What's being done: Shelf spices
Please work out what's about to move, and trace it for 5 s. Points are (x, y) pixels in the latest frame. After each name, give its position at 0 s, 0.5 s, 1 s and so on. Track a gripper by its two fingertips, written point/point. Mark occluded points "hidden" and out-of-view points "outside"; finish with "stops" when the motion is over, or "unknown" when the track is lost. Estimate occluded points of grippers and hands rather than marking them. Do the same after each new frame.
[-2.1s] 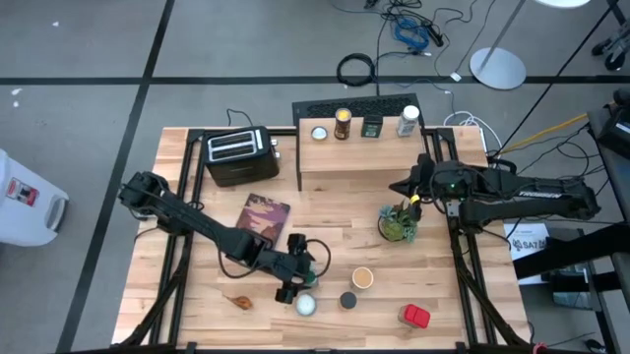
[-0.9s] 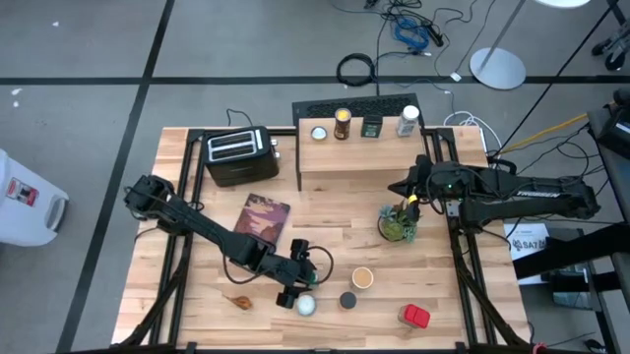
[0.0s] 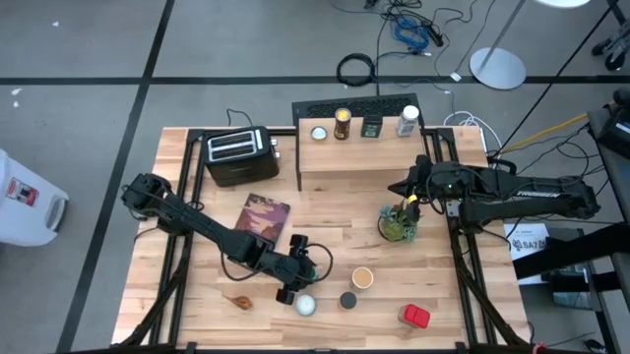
green-lidded spice jar: (309, 273) (316, 247) (317, 200) (318, 154) (317, 143) stops
robot's left gripper: (317, 266)/(313, 281) (325, 238)/(323, 253) (332, 178)/(335, 194) (322, 137)/(328, 150) (314, 126)/(321, 137) (315, 132)/(322, 144) (315, 132)/(322, 144) (315, 131)/(323, 146) (315, 129)/(323, 146) (315, 125)/(323, 143) (312, 121)/(320, 141)
robot's right gripper: (388, 188)/(388, 188) (388, 188)/(388, 188) (388, 188)/(388, 188) (382, 189)/(382, 189) (375, 190)/(375, 190) stops

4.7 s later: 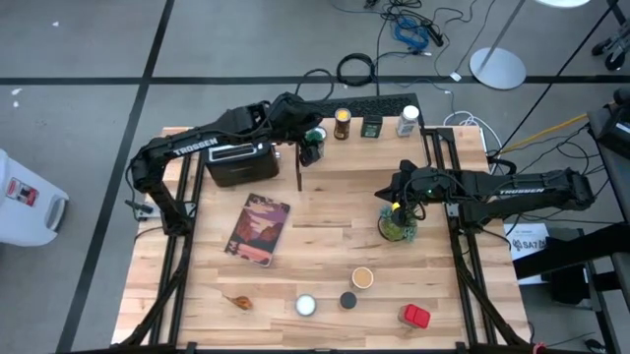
robot's left gripper: (314, 124)/(322, 142) (310, 124)/(318, 145) (306, 159)/(308, 183) (301, 197)/(300, 222) (302, 234)/(297, 258) (307, 252)/(302, 274) (312, 257)/(306, 279) stops
robot's right gripper: (375, 194)/(375, 194) (375, 195)/(375, 195) (375, 195)/(375, 195) (372, 206)/(372, 202) (369, 243)/(365, 229) (365, 287)/(355, 269) (357, 310)/(347, 290) (351, 318)/(341, 299) (347, 315)/(338, 296) (350, 309)/(341, 290) (349, 309)/(342, 295)

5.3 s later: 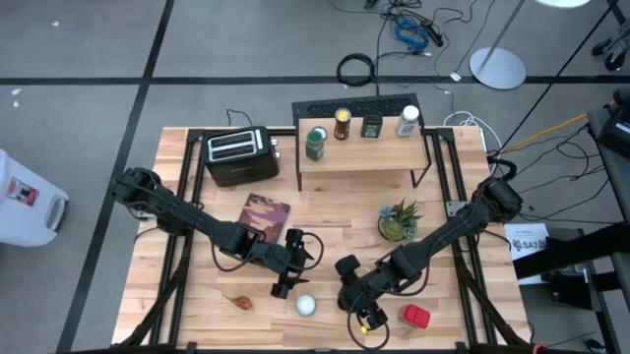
orange spice jar with black lid: (346, 300) (345, 300) (342, 285) (339, 270) (340, 233) (341, 187) (338, 151) (336, 136) (339, 137) stops
robot's right gripper: (348, 310)/(341, 296) (347, 310)/(339, 297) (345, 301)/(338, 288) (340, 280)/(334, 267) (338, 244)/(334, 230) (338, 194)/(337, 180) (337, 155)/(339, 142) (336, 131)/(340, 119) stops

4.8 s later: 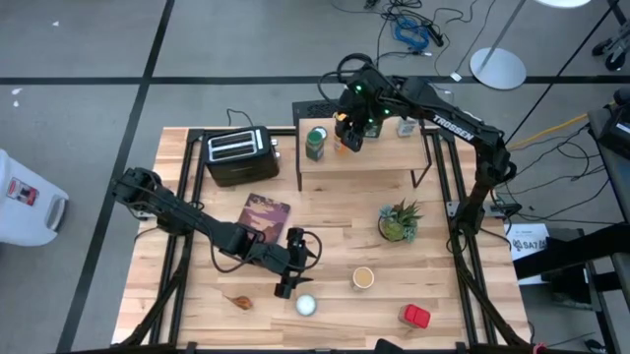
robot's right gripper: (339, 133)/(343, 122) (338, 135)/(342, 125) (335, 136)/(339, 126) (335, 136)/(339, 126) (335, 139)/(339, 129) (335, 141)/(340, 129) (334, 144)/(339, 131) (334, 143)/(340, 128) (343, 137)/(348, 120) (352, 165)/(355, 146) (363, 189)/(362, 169)

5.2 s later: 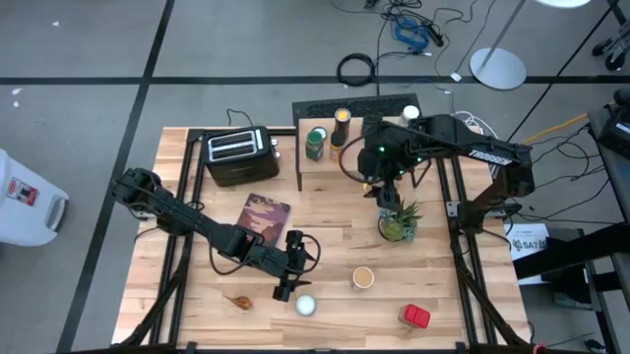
robot's right gripper: (365, 195)/(364, 175) (367, 207)/(365, 187) (368, 217)/(365, 196) (371, 230)/(367, 208) (371, 245)/(366, 223) (376, 261)/(370, 240) (369, 284)/(362, 263) (364, 293)/(357, 273) (365, 291)/(358, 270) (363, 295)/(356, 271) (362, 295)/(354, 272)

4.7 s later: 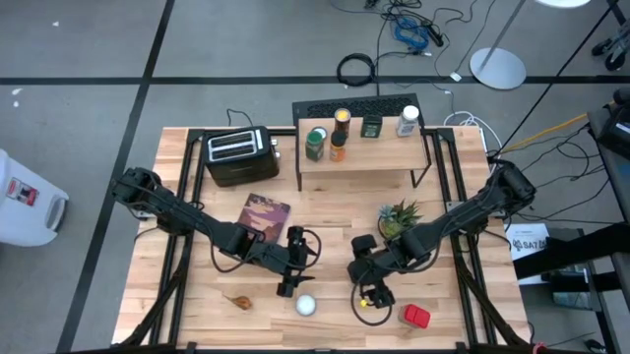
tan-lidded spice jar: (362, 278) (362, 278) (362, 278) (362, 278) (362, 278) (362, 278) (362, 278) (362, 278) (363, 272) (364, 257) (364, 245)
robot's right gripper: (361, 295)/(354, 271) (361, 295)/(353, 271) (361, 299)/(352, 273) (363, 294)/(355, 267) (364, 291)/(357, 264) (364, 287)/(358, 262) (365, 288)/(360, 269) (364, 287)/(359, 268) (366, 285)/(361, 266) (368, 269)/(364, 250) (369, 240)/(367, 221)

